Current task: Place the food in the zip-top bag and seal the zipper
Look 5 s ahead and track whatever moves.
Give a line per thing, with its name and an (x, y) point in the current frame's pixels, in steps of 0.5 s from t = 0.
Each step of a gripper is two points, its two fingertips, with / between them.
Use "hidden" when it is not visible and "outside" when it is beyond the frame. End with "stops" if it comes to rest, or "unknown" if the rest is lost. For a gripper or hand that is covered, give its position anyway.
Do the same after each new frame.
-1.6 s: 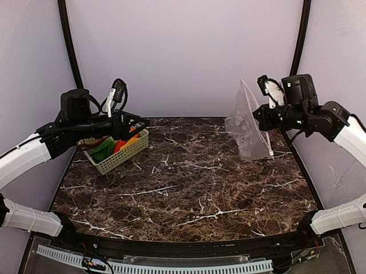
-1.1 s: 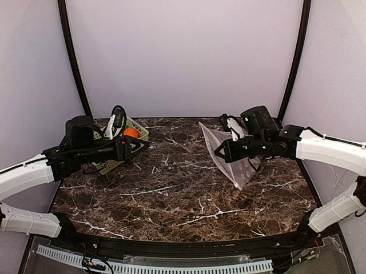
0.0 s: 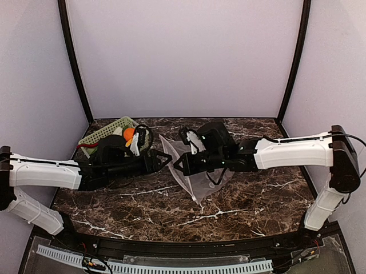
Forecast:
clear zip-top bag: (196, 169) (193, 166) (191, 163) (193, 162) (198, 162) (190, 162) (192, 166) (195, 167) (191, 162) (191, 163) (197, 169)
left gripper: (172, 156)/(171, 160) (165, 160)/(165, 163) (159, 164)/(159, 167) (161, 162)/(161, 164) (170, 154)/(169, 157) (157, 165)/(157, 168) (161, 162)/(160, 165) (165, 156)/(165, 159) (162, 153)/(161, 156) (159, 155)/(159, 157) (164, 162)/(164, 164)
right gripper: (173, 164)/(174, 167) (179, 165)/(180, 167) (185, 165)/(187, 168) (186, 169)/(188, 171) (184, 176)/(186, 177) (194, 172)/(196, 173) (187, 174)/(189, 176) (178, 177)/(181, 178) (182, 175)/(184, 177) (192, 175)/(194, 176) (196, 176)/(198, 177)

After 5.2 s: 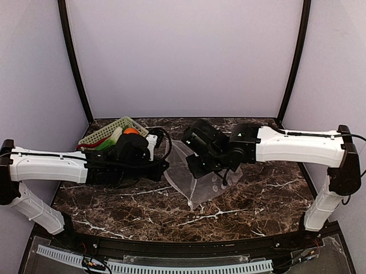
clear zip-top bag: (200, 173) (198, 171) (198, 168) (200, 165) (202, 163) stops
left gripper: (169, 164)/(168, 166) (161, 165)/(161, 168) (165, 165)/(164, 168) (171, 164)/(170, 167) (146, 146)/(146, 150) (129, 132)/(128, 137) (116, 136)/(113, 142) (112, 144)/(106, 150) (111, 148)/(105, 153) (108, 148)/(103, 153) (104, 142)/(100, 147)
right gripper: (194, 176)/(197, 178) (194, 175)/(196, 176) (194, 172)/(196, 173) (195, 168)/(197, 169) (195, 165)/(197, 167) (194, 164)/(196, 166) (193, 165)/(196, 167) stops

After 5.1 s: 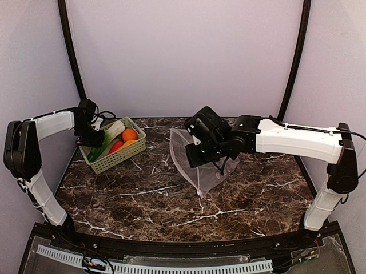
clear zip-top bag: (202, 161) (202, 160) (204, 156) (204, 159) (204, 160) (205, 163) (210, 172) (217, 178) (215, 172) (209, 173) (211, 179)
green and white bok choy: (106, 140) (104, 126) (125, 132) (136, 160) (149, 176) (156, 178) (165, 176) (169, 174) (164, 175) (168, 178) (175, 174)
left gripper: (103, 140)/(99, 146) (100, 131)/(96, 137) (118, 138)/(116, 143) (129, 166)/(127, 170) (142, 180)/(140, 184) (149, 181)/(147, 185) (158, 177)/(156, 181) (161, 176)/(159, 179) (159, 177)/(157, 181) (162, 179)/(160, 182) (171, 173)/(168, 177)
right gripper: (192, 166)/(194, 168) (192, 165)/(194, 167) (192, 161)/(194, 162) (188, 164)/(191, 165) (188, 164)/(190, 166) (186, 168)/(188, 169) (182, 176)/(184, 178) (188, 180)/(190, 182) (196, 172)/(198, 174) (182, 166)/(183, 169) (177, 171)/(178, 174)

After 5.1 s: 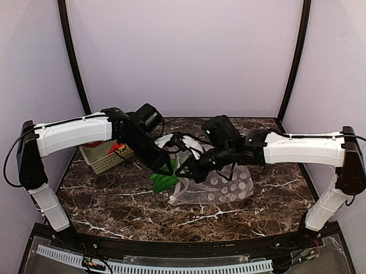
clear zip-top bag: (212, 180) (214, 184) (215, 184) (212, 184) (213, 183) (213, 182) (213, 181) (209, 173) (194, 165) (193, 164) (191, 171)
green and white bok choy: (176, 174) (180, 188) (181, 186) (178, 188) (181, 188) (182, 187) (183, 188) (186, 181) (177, 167) (180, 165) (186, 171)
left gripper: (173, 172)/(170, 176) (173, 172)/(170, 176) (166, 181)/(161, 187) (165, 189)/(159, 198) (164, 190)/(159, 198) (167, 189)/(162, 195) (168, 185)/(166, 188) (170, 179)/(168, 182) (167, 162)/(166, 164) (170, 161)/(169, 165) (172, 162)/(171, 167)
right gripper: (176, 172)/(177, 175) (183, 170)/(184, 173) (182, 169)/(183, 171) (180, 170)/(180, 172) (179, 169)/(179, 171) (178, 166)/(178, 169) (177, 165)/(178, 168) (176, 162)/(176, 165) (177, 157)/(177, 160) (171, 151)/(171, 154) (169, 152)/(169, 154)

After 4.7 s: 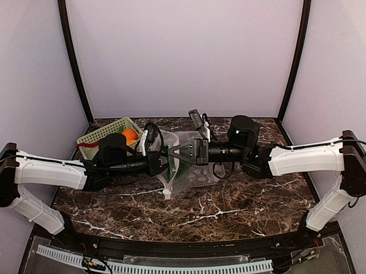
clear zip-top bag: (191, 163) (191, 177) (195, 179) (196, 179) (198, 178) (198, 157) (195, 152) (193, 160) stops
green and white bok choy: (184, 165) (187, 176) (193, 182) (196, 183) (197, 182) (196, 167) (194, 166) (196, 174) stops
left gripper: (172, 160)/(171, 166) (172, 163)/(171, 168) (161, 162)/(160, 166) (164, 168)/(162, 171) (167, 170)/(167, 172) (173, 146)/(172, 148) (173, 137)/(172, 140) (167, 150)/(167, 153) (143, 134)/(142, 138) (108, 132)/(105, 138) (82, 136)/(78, 145)
right gripper: (168, 150)/(168, 152) (171, 153)/(171, 156) (173, 155)/(173, 158) (174, 156)/(174, 159) (177, 156)/(177, 158) (196, 132)/(197, 135) (205, 128)/(206, 130) (199, 139)/(200, 142) (195, 142)/(195, 144) (193, 142)/(193, 145) (191, 143)/(191, 146)

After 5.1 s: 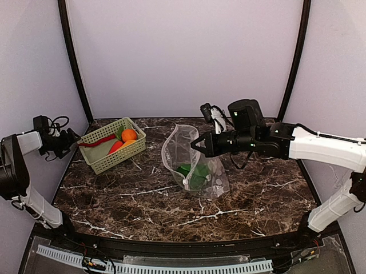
clear zip-top bag: (194, 163) (194, 163) (194, 164) (194, 164) (194, 164) (195, 164) (195, 162) (196, 160) (198, 159) (200, 157) (201, 157)
green and white bok choy: (197, 176) (197, 176) (197, 178) (198, 178) (198, 178) (198, 177) (199, 175) (199, 173) (200, 172) (202, 171) (203, 170)
long red chili pepper: (98, 141) (98, 141) (98, 141) (98, 140) (98, 136) (96, 122) (109, 114) (122, 107) (135, 108) (149, 119) (155, 131)
left gripper: (81, 137)/(77, 146) (80, 142)/(78, 147) (80, 143)/(78, 145) (79, 139)/(78, 142) (79, 132)/(78, 135) (74, 120)/(74, 122) (81, 112)/(81, 114) (87, 103)/(87, 106) (93, 100)/(93, 103) (107, 104)/(107, 107) (117, 112)/(117, 115)
right gripper: (190, 143)/(191, 146) (190, 143)/(191, 146) (189, 146)/(189, 148) (188, 146)/(189, 149) (188, 146)/(189, 149) (189, 146)/(189, 149) (190, 143)/(191, 145) (191, 141)/(192, 143) (193, 140)/(193, 142) (195, 138)/(196, 140) (196, 138)/(197, 140)

